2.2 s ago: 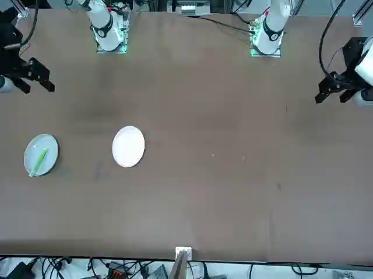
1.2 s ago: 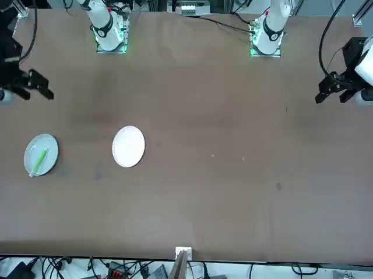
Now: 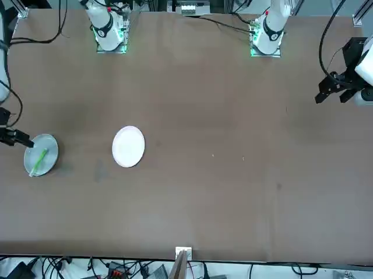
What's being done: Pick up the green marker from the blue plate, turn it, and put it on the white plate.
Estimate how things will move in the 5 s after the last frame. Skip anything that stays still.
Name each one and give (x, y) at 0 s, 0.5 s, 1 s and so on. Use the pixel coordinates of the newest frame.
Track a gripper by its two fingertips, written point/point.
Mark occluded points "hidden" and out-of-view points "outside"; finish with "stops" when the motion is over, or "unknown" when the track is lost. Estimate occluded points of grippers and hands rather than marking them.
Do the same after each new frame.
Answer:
green marker: (38, 162) (38, 162) (38, 162) (38, 162) (38, 162) (38, 162) (37, 164) (32, 164) (42, 160) (67, 156) (95, 151)
left gripper: (33, 146)/(13, 145) (35, 155)/(19, 154) (39, 161)/(24, 160) (42, 163)/(28, 161) (44, 164)/(30, 162) (44, 164)/(33, 162) (42, 166)/(34, 164) (37, 166)/(29, 164) (46, 164)/(39, 161) (71, 160)/(65, 157) (96, 158)/(91, 154)

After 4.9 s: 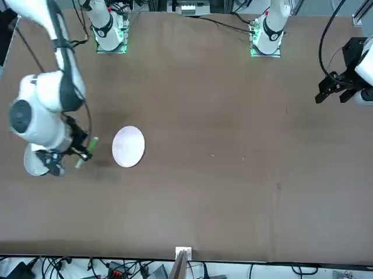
green marker: (87, 152) (110, 150) (122, 150) (126, 149) stops
left gripper: (89, 158)/(84, 155) (110, 160)/(107, 153) (120, 161)/(119, 153) (124, 161)/(123, 153) (124, 160)/(124, 152) (125, 160)/(125, 152) (124, 162)/(125, 150) (112, 160)/(110, 150) (100, 158)/(95, 150) (83, 147)/(74, 140) (62, 126)/(47, 119)

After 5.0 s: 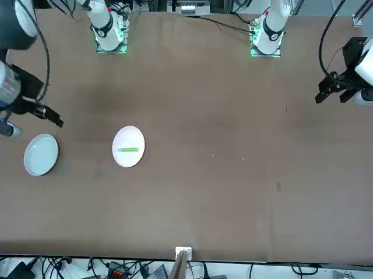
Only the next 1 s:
left gripper: (62, 126)/(47, 119) (53, 115)/(31, 108) (46, 100)/(22, 96)

